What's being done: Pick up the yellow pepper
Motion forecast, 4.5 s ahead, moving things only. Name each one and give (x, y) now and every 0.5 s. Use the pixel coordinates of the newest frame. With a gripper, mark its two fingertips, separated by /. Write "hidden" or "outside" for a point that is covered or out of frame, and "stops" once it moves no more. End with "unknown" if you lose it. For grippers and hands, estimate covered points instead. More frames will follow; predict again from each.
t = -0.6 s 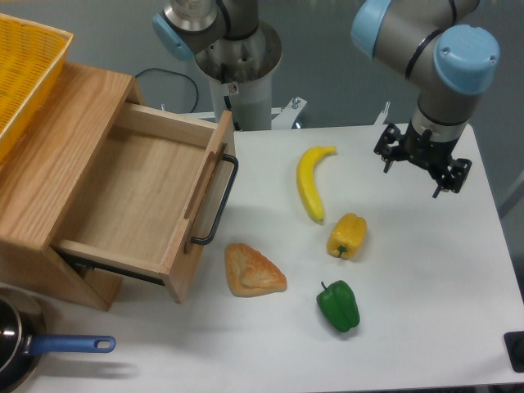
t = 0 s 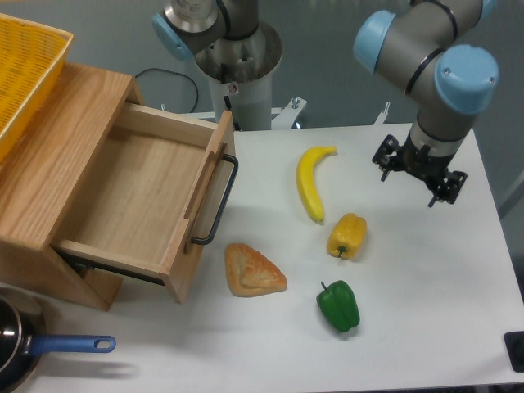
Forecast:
yellow bell pepper: (347, 236) (347, 236) (347, 236) (347, 236) (347, 236) (347, 236) (344, 237) (347, 239) (368, 233) (384, 228)
gripper: (431, 201)/(388, 177) (420, 206)/(379, 185) (395, 213)/(356, 193) (388, 226)/(349, 209) (378, 229)/(339, 213) (369, 236)/(331, 219) (357, 241)/(330, 229) (350, 239)/(337, 233) (376, 235)/(363, 230) (395, 223)/(383, 219)

